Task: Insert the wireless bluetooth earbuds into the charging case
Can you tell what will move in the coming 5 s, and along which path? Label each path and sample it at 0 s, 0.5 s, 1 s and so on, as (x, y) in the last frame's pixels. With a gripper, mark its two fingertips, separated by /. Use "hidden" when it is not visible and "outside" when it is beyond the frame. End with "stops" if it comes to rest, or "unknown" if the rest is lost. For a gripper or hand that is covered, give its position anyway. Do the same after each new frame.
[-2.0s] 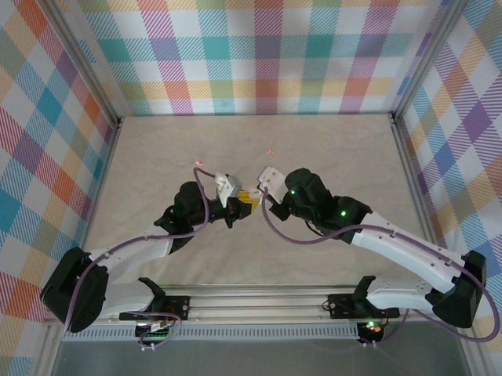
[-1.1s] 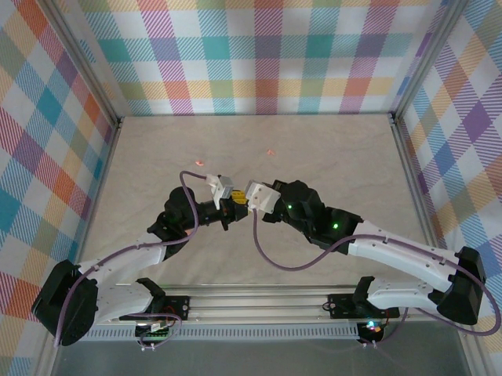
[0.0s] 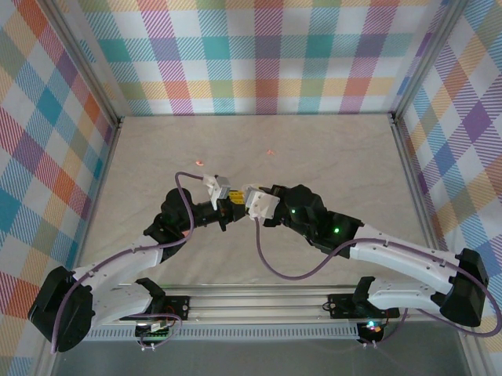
robot's right gripper: (254, 193)/(254, 193) (253, 203)/(257, 192) (259, 197)/(262, 190) (255, 188)/(257, 185) (252, 192)/(253, 191) (250, 196)/(250, 195) (243, 196)/(243, 196) (244, 193)/(244, 192) (247, 186)/(249, 184) (247, 194)/(249, 192) (244, 196)/(246, 195)

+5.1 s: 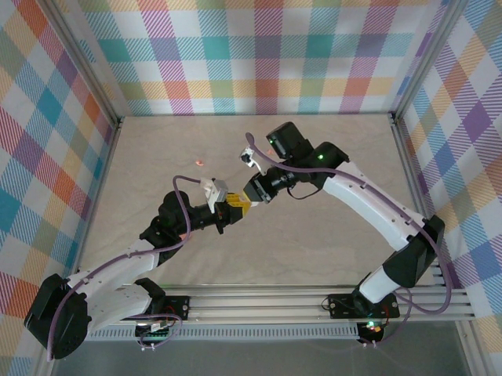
white charging case: (251, 197) (252, 199) (253, 197) (262, 185) (270, 172) (289, 183) hidden (296, 186) hidden hidden hidden
robot's left gripper: (246, 201)/(248, 204) (248, 203)/(250, 207) (250, 199)/(251, 202) (247, 194)/(249, 197) (265, 174)/(267, 175) (295, 192)/(298, 192) (291, 190)/(299, 189) (278, 188)/(292, 189) (219, 201)/(238, 201) (158, 222)/(182, 212) (167, 240)/(183, 228)
robot's right gripper: (244, 195)/(246, 193) (259, 168)/(263, 167) (249, 187)/(250, 187) (268, 184)/(271, 183) (281, 178)/(293, 178) (308, 183)/(320, 189) (309, 182)/(322, 188) (310, 180)/(321, 185) (287, 188)/(299, 190) (248, 207)/(261, 204) (228, 220)/(240, 215)

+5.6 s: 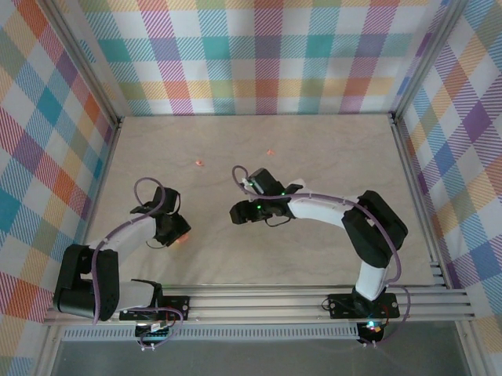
pink charging case: (182, 233) (208, 218) (250, 193) (264, 187) (267, 190) (263, 191) (262, 181) (261, 164) (261, 155) stops
robot's left gripper: (176, 237)/(185, 230) (213, 211)/(223, 211) (247, 194)/(254, 200) (264, 185)/(268, 193) (267, 191)/(270, 199) (260, 184)/(270, 201) (220, 167)/(244, 179) (238, 166)/(247, 171) (253, 157)/(253, 160) (259, 152)/(258, 155) (263, 151)/(262, 152)
robot's right gripper: (233, 217)/(246, 214) (263, 188)/(274, 192) (271, 185)/(280, 189) (267, 191)/(277, 195) (267, 191)/(271, 193) (265, 191)/(267, 192) (267, 178)/(269, 178) (267, 163)/(268, 163) (267, 153)/(268, 153) stops

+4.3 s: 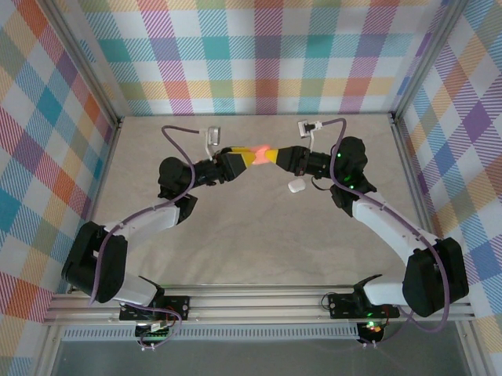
pink charging case: (261, 154) (262, 153) (262, 152) (261, 152) (261, 153) (259, 160) (256, 172) (254, 185) (251, 193) (250, 197) (248, 201)
robot's left gripper: (256, 152)/(255, 156) (263, 151)/(262, 153) (263, 151)/(262, 153) (264, 153)/(263, 154) (264, 155)/(263, 156) (259, 173)/(260, 176) (253, 193)/(253, 198) (254, 198)/(255, 203) (255, 197)/(255, 202) (253, 205)/(253, 209) (247, 204)/(248, 208)
robot's right gripper: (267, 153)/(267, 153) (267, 152)/(268, 152) (268, 150)/(268, 150) (268, 150)/(268, 150) (268, 150)/(268, 150) (278, 149)/(285, 145) (266, 189)/(273, 173) (257, 200)/(266, 181) (261, 180)/(272, 165) (261, 170)/(273, 161) (260, 159)/(270, 158)

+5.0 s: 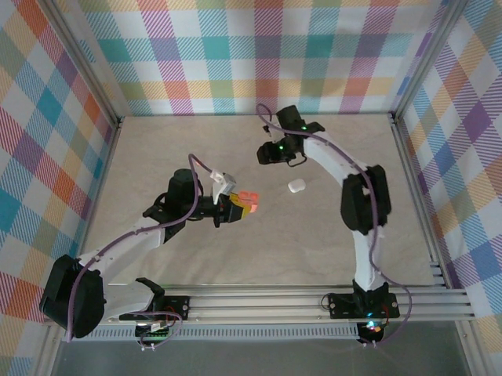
pink charging case: (248, 201) (243, 201) (243, 201) (243, 200) (239, 201) (238, 196) (240, 188) (240, 183) stops
pink earbud: hidden (271, 152) hidden hidden hidden hidden hidden (247, 168) (244, 174) stops
robot's left gripper: (247, 204)/(249, 208) (242, 203)/(244, 207) (242, 203)/(244, 206) (242, 203)/(244, 206) (238, 202)/(240, 206) (238, 198)/(241, 202) (242, 190)/(244, 193) (242, 186)/(245, 189) stops
robot's right gripper: (260, 160)/(270, 158) (260, 149)/(270, 146) (261, 154)/(271, 151) (264, 154)/(268, 153) (272, 171)/(277, 171) (273, 158)/(277, 158) (257, 158)/(260, 157) (249, 166)/(252, 164) (246, 173)/(248, 171) stops

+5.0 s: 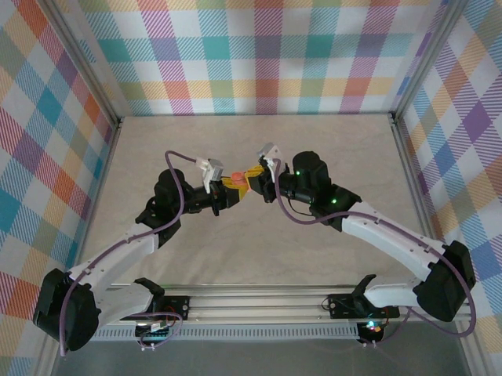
pink charging case: (241, 181) (242, 181) (242, 181) (242, 178) (243, 176) (239, 174) (224, 181) (208, 189) (192, 196) (190, 196) (187, 198)
pink earbud: (246, 177) (247, 180) (248, 180) (249, 178) (250, 175) (246, 174) (230, 181) (214, 188) (198, 195) (197, 196) (194, 197)
robot's left gripper: (243, 185)/(246, 188) (243, 185)/(245, 189) (243, 186)/(245, 189) (244, 184)/(246, 188) (245, 180)/(246, 183) (241, 180)/(243, 183) (205, 191)/(210, 193) (194, 200)/(198, 202) (194, 200)/(199, 203) (193, 201)/(198, 203) (189, 204)/(194, 206)
robot's right gripper: (246, 175)/(248, 172) (249, 181)/(251, 177) (246, 190)/(252, 177) (262, 171)/(267, 163) (258, 184)/(258, 177) (252, 182)/(255, 177) (230, 155)/(240, 155) (204, 163)/(213, 162) (193, 152)/(205, 154) (184, 157)/(196, 159) (184, 165)/(193, 166)

